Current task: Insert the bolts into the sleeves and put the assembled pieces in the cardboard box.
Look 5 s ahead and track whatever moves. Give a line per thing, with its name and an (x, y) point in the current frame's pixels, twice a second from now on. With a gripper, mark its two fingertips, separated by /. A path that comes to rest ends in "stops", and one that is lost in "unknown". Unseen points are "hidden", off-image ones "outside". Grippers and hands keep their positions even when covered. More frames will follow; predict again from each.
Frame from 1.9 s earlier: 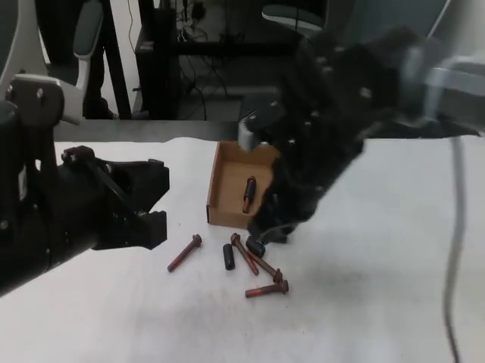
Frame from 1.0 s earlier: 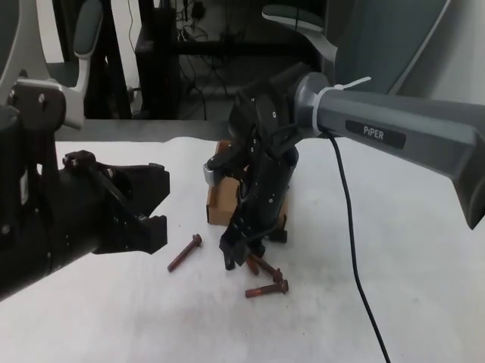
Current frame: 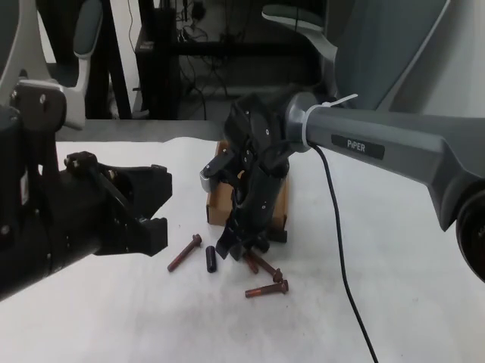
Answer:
rusty bolt: (245, 253) (238, 191) (221, 112) (214, 115) (235, 124) (248, 136) (249, 144) (246, 148) (245, 146) (246, 139) (244, 137)
black sleeve: (160, 176) (160, 211) (156, 228) (175, 239) (218, 227) (244, 210) (246, 199) (246, 199) (242, 193) (239, 184) (238, 181)
rusty bolt: (265, 266) (270, 260) stops
left gripper: (158, 169)/(169, 177) (159, 204)/(169, 212) (154, 221)/(164, 230) (173, 234)/(183, 243) (215, 221)/(226, 231) (241, 204)/(253, 214) (242, 192)/(254, 203) (241, 192)/(253, 202) (237, 185)/(250, 196) (234, 176)/(247, 187) (233, 173)/(246, 183)
right gripper: (237, 254)/(248, 247) (231, 191)/(242, 184) (211, 107)/(222, 98) (200, 105)/(213, 97) (225, 111)/(239, 103) (241, 121)/(255, 113) (240, 129)/(254, 122) (236, 133)/(251, 126) (236, 131)/(251, 124) (237, 124)/(251, 116) (235, 121)/(249, 114)

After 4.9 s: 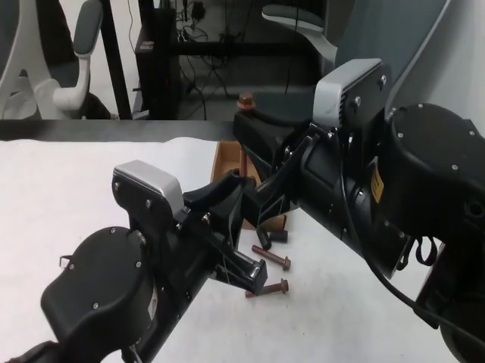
rusty bolt: (245, 136) (242, 140) (239, 145) hidden hidden (245, 134) (236, 178) (234, 193) (224, 192) stops
black sleeve: (237, 181) (240, 179) (240, 177) (239, 176) (242, 156) (244, 136) (236, 176) (234, 189) (223, 188) stops
left gripper: (233, 174)/(246, 184) (234, 172)/(247, 181) (234, 169)/(247, 179) (233, 169)/(246, 178) (236, 150)/(247, 158) (239, 131)/(248, 137) (231, 172)/(242, 175) (226, 185)/(242, 188) (219, 169)/(239, 174) (204, 162)/(223, 166) (169, 228)/(183, 232)
right gripper: (236, 120)/(250, 113) (233, 126)/(247, 119) (230, 131)/(245, 123) (224, 131)/(255, 115) (279, 89)/(312, 73) (335, 46)/(370, 32) (335, 61)/(364, 51) (331, 68)/(359, 59) (325, 93)/(352, 81) (314, 140)/(339, 125) (310, 154)/(332, 144)

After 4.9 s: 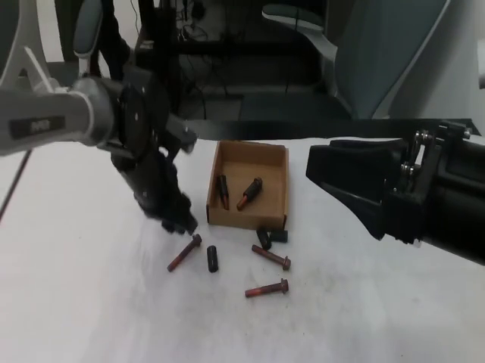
rusty bolt: (185, 253) (187, 257) (190, 260) (189, 250) (183, 220) (177, 191) (153, 162) (129, 121) (114, 79) (108, 67) (109, 67)
left gripper: (167, 227)/(181, 231) (175, 233)/(189, 239) (182, 240)/(196, 248) (184, 233)/(198, 242) (179, 207)/(192, 214) (173, 181)/(185, 187) (149, 149)/(160, 156) (123, 102)/(136, 109) (107, 54)/(123, 62) (100, 42)/(118, 49) (100, 42)/(118, 49)
right gripper: (310, 154)/(332, 144) (309, 155)/(331, 145) (308, 156)/(331, 147) (301, 170)/(326, 164) (285, 202)/(313, 205) (268, 235)/(301, 245) (235, 261)/(262, 264) (216, 270)/(232, 263) (214, 270)/(222, 259) (214, 269)/(226, 260) (218, 267)/(228, 259)

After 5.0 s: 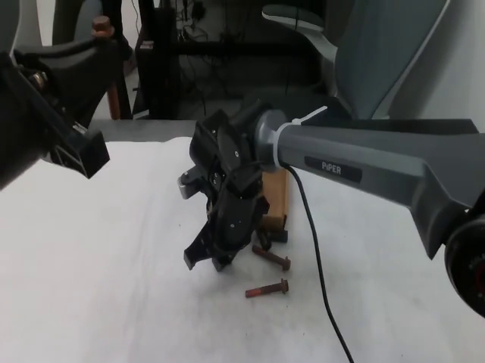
rusty bolt: (109, 67) (110, 66) (127, 67) (192, 79) (203, 129) (209, 137) (210, 136) (211, 137) (226, 159) (244, 187) (268, 123)
black sleeve: (221, 259) (228, 209) (232, 174) (227, 191) (227, 190) (223, 192) (221, 190) (220, 188) (231, 189) (245, 190) (268, 122)
left gripper: (100, 42)/(118, 49) (99, 40)/(118, 47) (114, 40)/(133, 47) (179, 54)/(197, 62) (193, 107)/(210, 115) (199, 116)/(215, 123) (200, 115)/(217, 123) (201, 116)/(218, 124) (182, 88)/(215, 106) (158, 52)/(210, 83) (157, 104)/(178, 118)
right gripper: (218, 267)/(228, 259) (225, 216)/(236, 207) (227, 180)/(240, 171) (219, 196)/(232, 187) (219, 196)/(232, 186) (213, 197)/(228, 186) (211, 195)/(226, 182) (210, 191)/(225, 177) (222, 191)/(236, 178) (237, 191)/(250, 180) (263, 125)/(275, 115)

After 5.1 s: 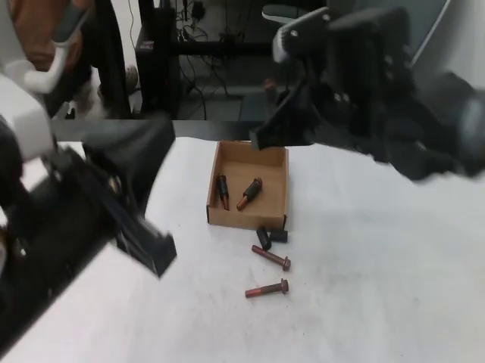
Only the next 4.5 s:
rusty bolt: (273, 106) (257, 157) (273, 187) (271, 186) (271, 186) (271, 186) hidden hidden hidden hidden
black sleeve: (273, 104) (255, 154) (271, 182) (270, 182) (270, 181) (270, 181) hidden hidden hidden hidden
bolt with black sleeve: (250, 194) (250, 194) (247, 194) (242, 195) (239, 196) (239, 196) (239, 196) (242, 194) stops
left gripper: (158, 119)/(171, 129) (155, 172)/(164, 180) (155, 174)/(164, 181) (160, 177)/(169, 184) (162, 179)/(172, 186) (165, 181)/(174, 189) (165, 181)/(174, 189) (167, 183)/(177, 191) (167, 172)/(177, 179) (167, 172)/(177, 179)
right gripper: (269, 108)/(280, 98) (252, 157)/(262, 150) (258, 174)/(280, 163) (284, 200)/(295, 187) (296, 228)/(301, 213) (288, 247)/(294, 228) (282, 253)/(286, 230) (280, 245)/(284, 226) (286, 255)/(290, 234) (281, 252)/(284, 235)

